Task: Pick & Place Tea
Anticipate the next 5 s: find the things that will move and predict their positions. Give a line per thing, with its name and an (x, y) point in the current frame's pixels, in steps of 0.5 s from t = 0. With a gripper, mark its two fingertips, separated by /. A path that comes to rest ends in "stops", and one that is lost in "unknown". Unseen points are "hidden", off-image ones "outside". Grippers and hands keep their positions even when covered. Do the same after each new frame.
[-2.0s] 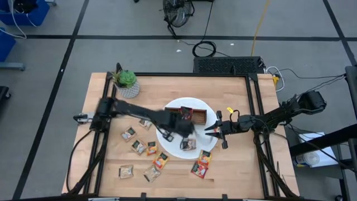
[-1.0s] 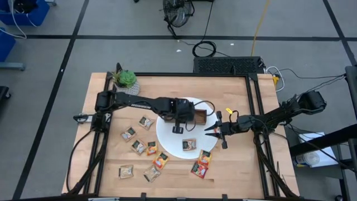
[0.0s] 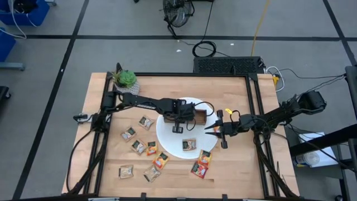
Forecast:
robot's left gripper: (184, 119)/(184, 119) (186, 118)/(186, 119) (187, 119)/(187, 119) (187, 119)/(187, 119) (186, 118)/(186, 118) (185, 118)/(185, 118) (185, 114)/(185, 114) (185, 120)/(185, 120) (187, 118)/(186, 118) (192, 127)/(192, 127) (174, 121)/(173, 122)
robot's right gripper: (204, 132)/(204, 129) (204, 132)/(204, 129) (204, 132)/(204, 129) (204, 132)/(204, 129) (204, 130)/(203, 127) (204, 130)/(203, 127) (204, 130)/(203, 127) (204, 130)/(203, 127) (204, 130)/(203, 127) (205, 133)/(204, 130) (203, 159)/(201, 153)

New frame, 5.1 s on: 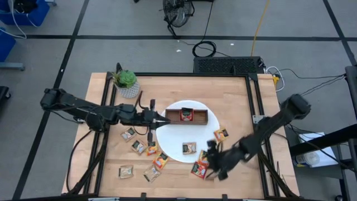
robot's right gripper: (204, 167)/(202, 159) (199, 176)/(198, 167) (201, 176)/(201, 167) (200, 170)/(200, 170) (201, 191)/(202, 181) (209, 187)/(209, 177) (200, 179)/(201, 169) (205, 174)/(203, 164) (212, 171)/(209, 161) (213, 171)/(211, 162) (211, 169)/(211, 169)

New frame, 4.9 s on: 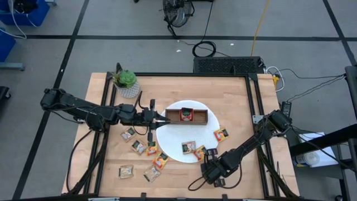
red tea packet: hidden (196, 168) (187, 134) (185, 121) (183, 121) (182, 122) (180, 122) (179, 122) (178, 121) (175, 114) (182, 113)
robot's left gripper: (172, 120)/(172, 122) (172, 120)/(172, 122) (172, 119)/(172, 121) (175, 109)/(176, 112) (179, 114)/(180, 123) (178, 117)/(179, 125) (178, 117)/(179, 125) (177, 117)/(179, 124) (177, 120)/(177, 120) (171, 111)/(171, 111) (178, 121)/(178, 121)
robot's right gripper: (212, 168)/(211, 166) (197, 169)/(197, 168) (186, 131)/(187, 130) (183, 119)/(183, 118) (182, 117)/(183, 117) (178, 121)/(179, 121) (178, 122)/(178, 122) (178, 122)/(178, 122) (177, 124)/(178, 123) (183, 130)/(184, 127) (203, 118)/(203, 117)

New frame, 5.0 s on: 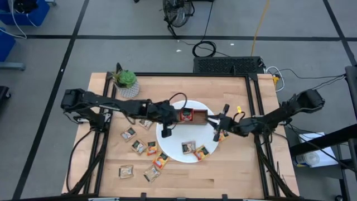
robot's left gripper: (178, 121)/(178, 121) (186, 117)/(186, 117) (185, 117)/(185, 117) (186, 117)/(186, 117) (187, 117)/(187, 117) (187, 117)/(187, 117) (188, 112)/(189, 119) (188, 109)/(189, 116) (188, 125)/(188, 126) (188, 121)/(188, 121) (188, 117)/(188, 117)

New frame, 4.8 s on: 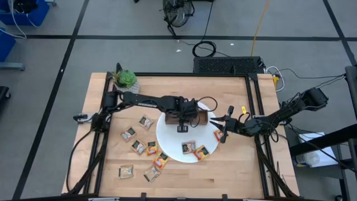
robot's left gripper: (188, 118)/(188, 118) (189, 119)/(189, 121) (188, 114)/(188, 115) (188, 116)/(188, 116) (178, 111)/(178, 111) (170, 110)/(171, 112) stops
robot's right gripper: (209, 121)/(210, 119) (209, 121)/(210, 119) (209, 121)/(210, 119) (209, 121)/(210, 120) (208, 127)/(209, 126) (205, 130)/(206, 128) (218, 138)/(221, 133) (215, 136)/(219, 133) (219, 140)/(223, 137) (217, 141)/(217, 141) (200, 121)/(200, 121)

